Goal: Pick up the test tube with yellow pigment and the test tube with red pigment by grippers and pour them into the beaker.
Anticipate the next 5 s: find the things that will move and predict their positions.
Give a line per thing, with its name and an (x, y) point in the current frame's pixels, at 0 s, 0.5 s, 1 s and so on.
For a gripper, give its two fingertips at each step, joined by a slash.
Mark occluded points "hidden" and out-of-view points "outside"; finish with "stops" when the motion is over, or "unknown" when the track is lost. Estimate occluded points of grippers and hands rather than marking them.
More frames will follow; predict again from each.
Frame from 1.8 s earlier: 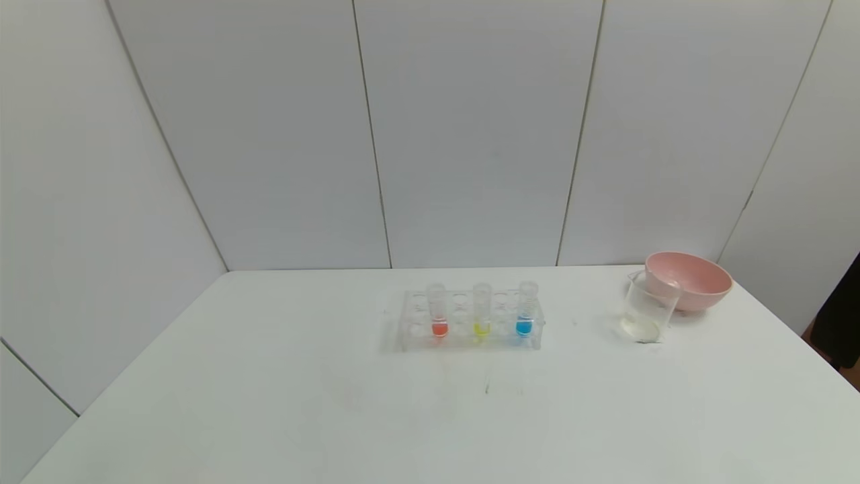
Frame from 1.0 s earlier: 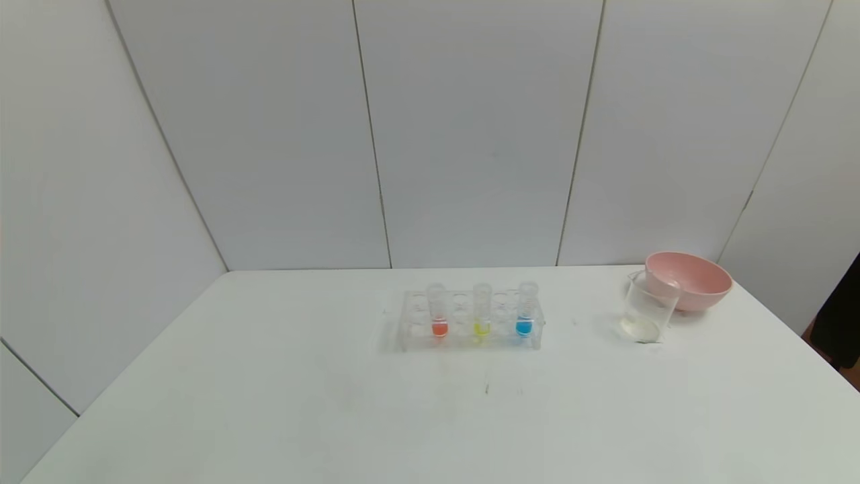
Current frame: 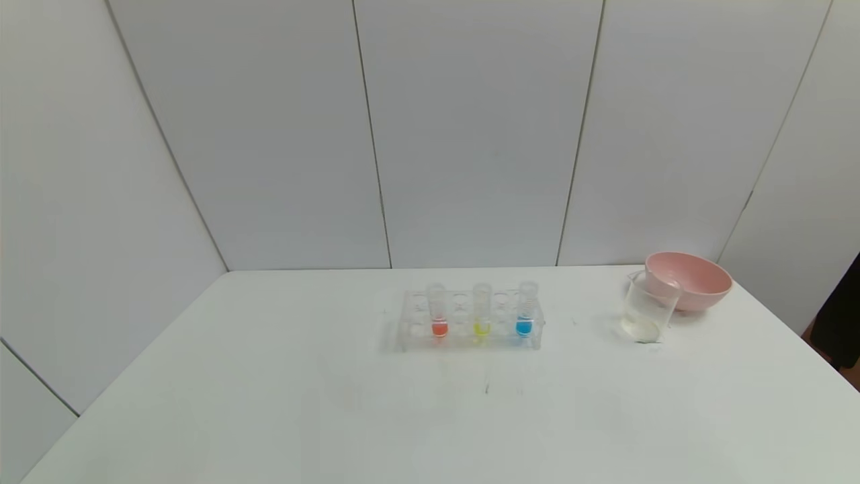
robot's right gripper: outside outside (758, 306)/(837, 303) (640, 316)/(716, 309) (543, 333)/(618, 323) (476, 328)/(545, 320) (434, 324)/(498, 313) (405, 318)/(466, 308) (405, 308)/(462, 301) (414, 300)/(468, 296) (413, 300)/(466, 296)

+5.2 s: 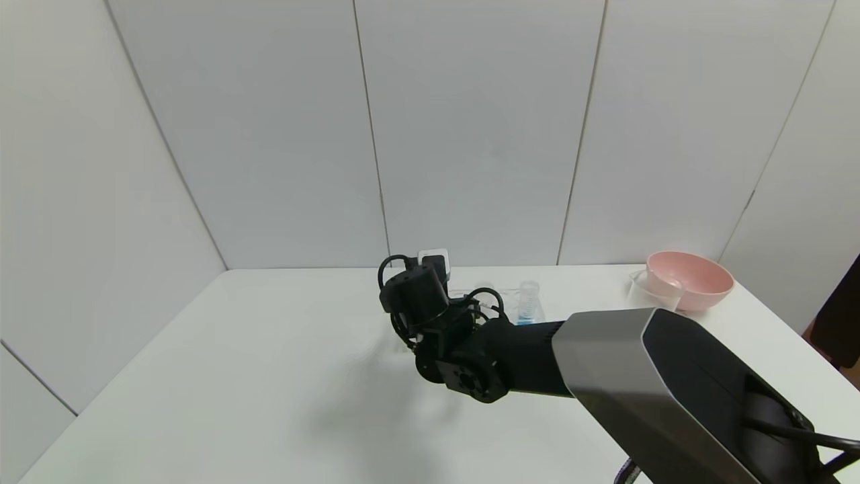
test tube with red pigment: hidden hidden hidden hidden hidden hidden hidden (552, 321) (646, 297) (746, 272) (742, 264)
robot's right gripper: (412, 301)/(465, 297) (424, 303)/(449, 301) (429, 302)/(444, 301) (432, 294)/(447, 292) (429, 270)/(446, 267) (424, 267)/(442, 264) (444, 306)/(461, 301) (522, 323)/(538, 314) (649, 294)/(662, 286) (735, 275)/(747, 265) (732, 259)/(742, 249)

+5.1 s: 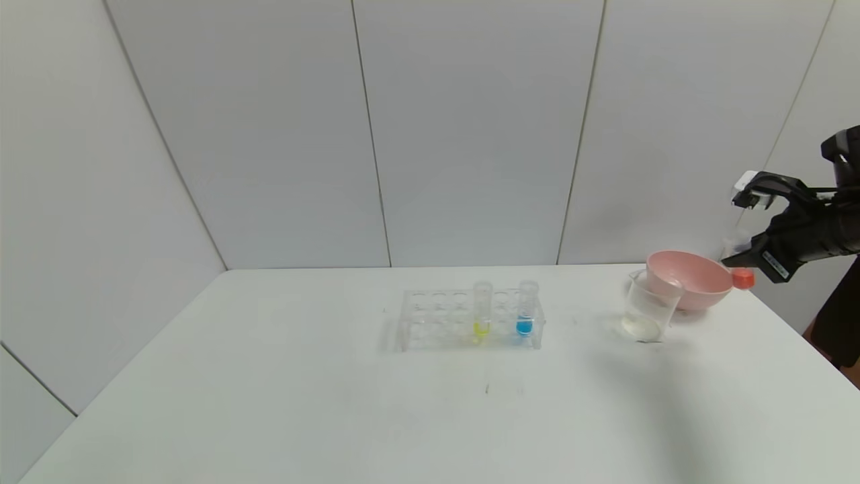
test tube with red pigment: (739, 262) (727, 259) (725, 259) (717, 259) (711, 261) (712, 265) (714, 266) (720, 260) (722, 251) (725, 242) (724, 237)
robot's right gripper: (728, 263)/(737, 253) (718, 263)/(725, 252) (715, 265)/(719, 252) (711, 267)/(714, 252) (706, 269)/(707, 254) (706, 273)/(706, 258) (706, 274)/(705, 259) (714, 268)/(712, 253) (715, 261)/(711, 246) (716, 256)/(711, 241) (719, 244)/(712, 229)

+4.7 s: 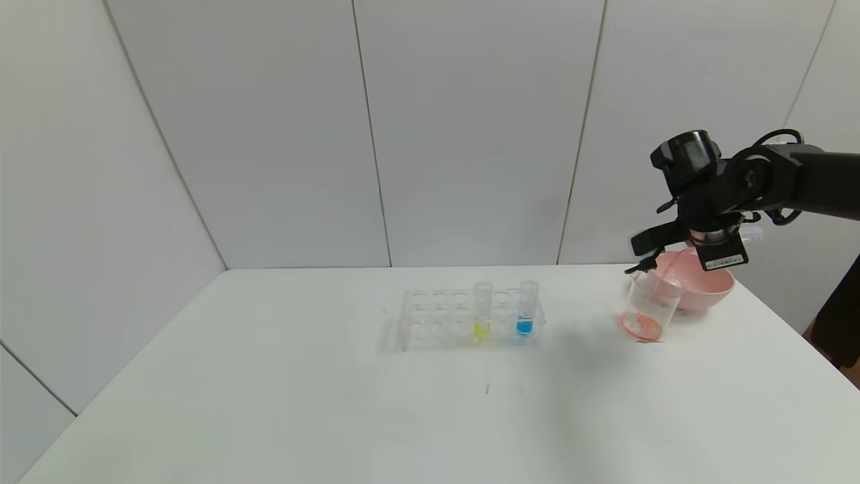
test tube with red pigment: (726, 239) (723, 235) (720, 231) (724, 233) (714, 246) (759, 218) (767, 203) (748, 212) (723, 227) (699, 242) (697, 246)
robot's right gripper: (718, 251)/(712, 236) (719, 247)/(712, 232) (720, 242)/(712, 228) (721, 243)/(715, 228) (704, 251)/(710, 238) (730, 214)/(741, 207) (761, 196)/(774, 192) (741, 213)/(755, 212) (706, 224)/(720, 223) (693, 235)/(706, 235) (693, 236)/(706, 236)

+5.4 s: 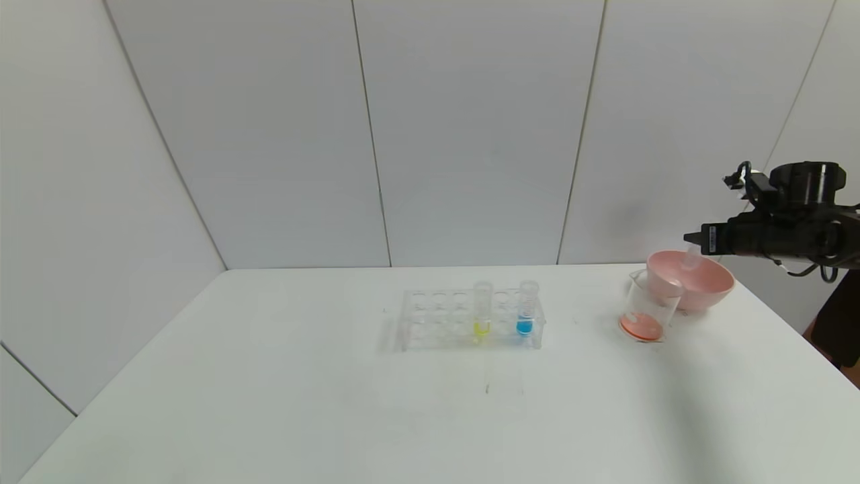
test tube with red pigment: (697, 247) (684, 277) (680, 285) (680, 285) (680, 285) (680, 285) (680, 285) (680, 285) (680, 285) (680, 285) hidden
robot's right gripper: (689, 238)/(709, 237) (682, 234)/(721, 233) (688, 224)/(736, 222) (699, 240)/(756, 236) (750, 298)/(818, 295) (754, 358)/(834, 349) (669, 384)/(758, 377) (558, 376)/(648, 364) (476, 369)/(558, 360) (444, 350)/(515, 342) (447, 311)/(507, 309)

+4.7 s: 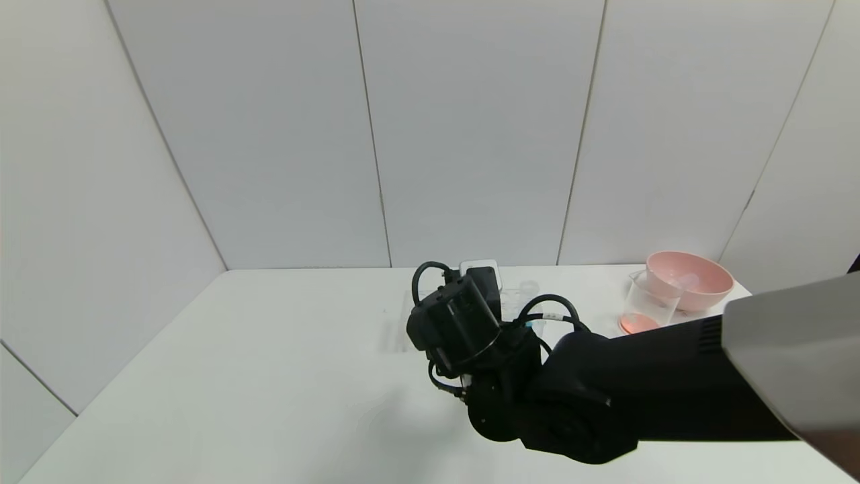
test tube with yellow pigment: hidden hidden hidden (482, 312) (482, 312) (482, 312) (483, 311) (485, 303) (489, 286) (494, 283) (526, 304)
robot's right gripper: (443, 329)/(509, 324) (451, 302)/(508, 302) (462, 297)/(515, 294) (462, 297)/(515, 294) (462, 297)/(514, 294) (477, 298)/(500, 297) (479, 299)/(495, 298) (480, 290)/(496, 289) (480, 275)/(497, 274) (482, 269)/(499, 268) (507, 293)/(526, 289)

